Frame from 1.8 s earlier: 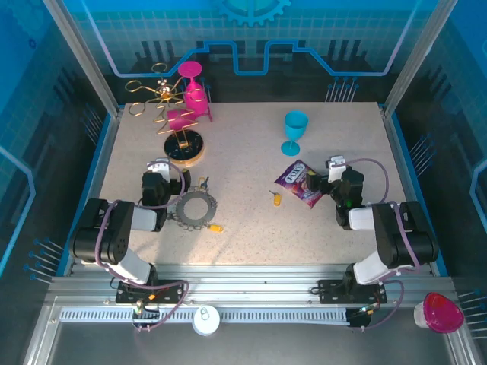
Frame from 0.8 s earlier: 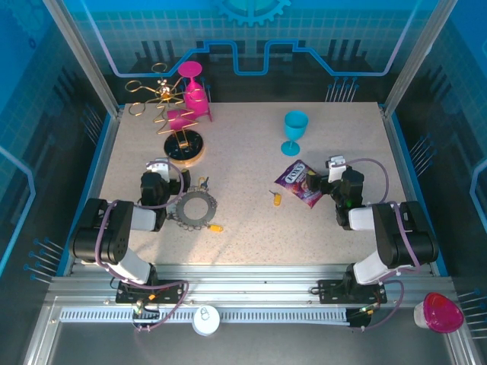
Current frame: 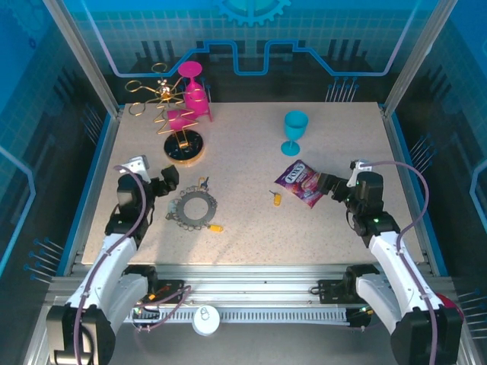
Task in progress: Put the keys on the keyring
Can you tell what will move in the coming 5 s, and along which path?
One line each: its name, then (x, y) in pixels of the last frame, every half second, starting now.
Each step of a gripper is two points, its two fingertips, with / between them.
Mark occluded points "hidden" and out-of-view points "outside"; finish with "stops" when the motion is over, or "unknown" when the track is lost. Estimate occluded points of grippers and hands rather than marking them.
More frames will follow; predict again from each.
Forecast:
round metal keyring organizer: (196, 208) (196, 208) (196, 208) (196, 208) (196, 208) (196, 208) (196, 207) (201, 202) (209, 199) (232, 206) (247, 210)
robot's left gripper: (145, 174)/(170, 167) (164, 207)/(185, 192) (177, 217)/(195, 204) (200, 200)/(210, 194) (206, 189)/(215, 185) (206, 190)/(212, 189) (206, 191)/(210, 191) (207, 189)/(207, 189) (213, 174)/(214, 174) (239, 183)/(239, 183) (249, 187)/(249, 187)
robot's right gripper: (324, 176)/(349, 182) (291, 203)/(315, 207) (273, 203)/(294, 204) (270, 201)/(290, 201) (270, 199)/(290, 199) (271, 200)/(290, 200) (271, 199)/(291, 200) (272, 199)/(291, 200) (278, 193)/(297, 191) (278, 189)/(288, 173) (264, 201)/(265, 190)

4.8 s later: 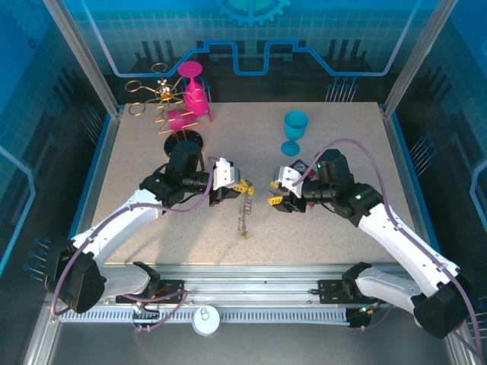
robot's left gripper: (247, 189)/(247, 189) (249, 189)/(249, 189) (249, 189)/(249, 189) (247, 179)/(247, 193) (234, 182)/(236, 191) (239, 185)/(240, 191) (241, 186)/(241, 189) (238, 191)/(238, 191) stops
robot's right gripper: (269, 200)/(272, 187) (259, 196)/(260, 186) (252, 192)/(252, 187) (251, 189)/(251, 189) (251, 187)/(251, 187) (246, 184)/(246, 184) (242, 186)/(242, 186) (252, 188)/(253, 180) (246, 192)/(247, 185) (242, 194)/(242, 188) (241, 192)/(241, 191)

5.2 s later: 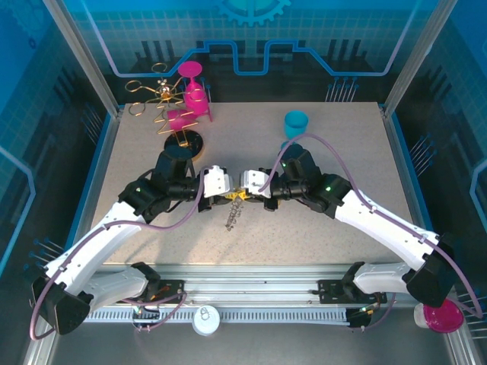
round metal keyring organizer: (237, 206) (236, 208) (237, 209) (237, 208) (236, 209) (236, 210) (235, 211) (234, 212) (239, 209) (246, 205) (247, 205)
robot's left gripper: (237, 190)/(237, 194) (233, 191)/(234, 196) (235, 191)/(236, 197) (237, 191)/(237, 194) (236, 192)/(236, 192) (234, 194)/(234, 194) (234, 193)/(234, 194) (234, 194)/(234, 194) (222, 188)/(223, 194) (232, 189)/(233, 193) (238, 186)/(239, 191)

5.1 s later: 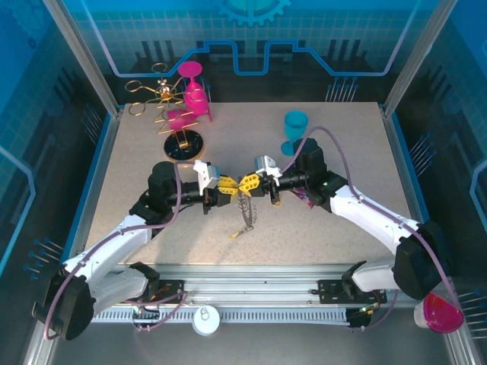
round metal keyring organizer: (246, 205) (243, 205) (243, 206) (242, 209) (241, 212) stops
robot's left gripper: (239, 186)/(240, 191) (238, 188)/(239, 192) (238, 188)/(239, 191) (240, 193)/(240, 193) (237, 198)/(237, 198) (236, 198)/(236, 198) (236, 197)/(237, 198) (237, 198)/(237, 198) (237, 196)/(238, 197) (237, 195)/(238, 198) (234, 196)/(236, 202)
robot's right gripper: (240, 188)/(240, 188) (242, 188)/(242, 188) (241, 190)/(241, 189) (245, 193)/(245, 186) (246, 196)/(246, 191) (244, 197)/(243, 191) (245, 200)/(244, 193) (242, 198)/(242, 197) stops

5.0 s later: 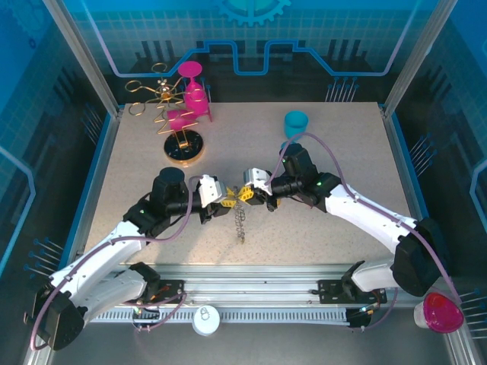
robot's right gripper: (240, 197)/(240, 197) (239, 198)/(239, 198) (241, 203)/(241, 189) (276, 194)/(283, 191) (272, 196)/(282, 195) (272, 193)/(283, 192) (276, 194)/(280, 194) (282, 195)/(284, 195) (275, 197)/(283, 195) (276, 193)/(282, 192) (279, 193)/(282, 192)

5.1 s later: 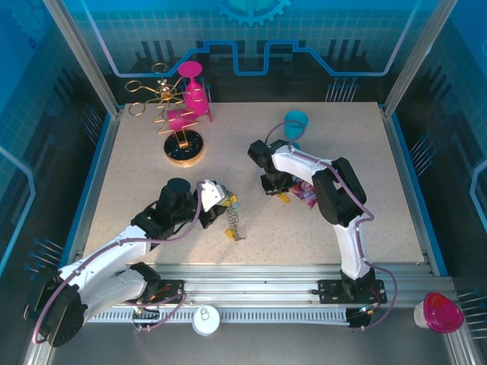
key with yellow tag: (282, 196) (282, 197) (282, 195) (271, 190) (249, 199) (251, 199) (245, 200) stops
robot's left gripper: (229, 202)/(229, 202) (229, 202)/(229, 202) (230, 202)/(230, 203) (230, 203)/(230, 203) (234, 204)/(234, 204) (237, 202)/(237, 203) (237, 202)/(237, 203) (237, 202)/(237, 202) (237, 203)/(237, 203) (237, 199)/(237, 199) (239, 196)/(239, 197)
robot's right gripper: (279, 193)/(282, 193) (279, 194)/(281, 194) (281, 195)/(281, 195) (266, 182)/(266, 182) (249, 197)/(249, 197) (251, 198)/(251, 198) (244, 201)/(244, 200) (243, 199)/(243, 199) (244, 199)/(244, 199) (243, 199)/(246, 193) (250, 191)/(251, 182)

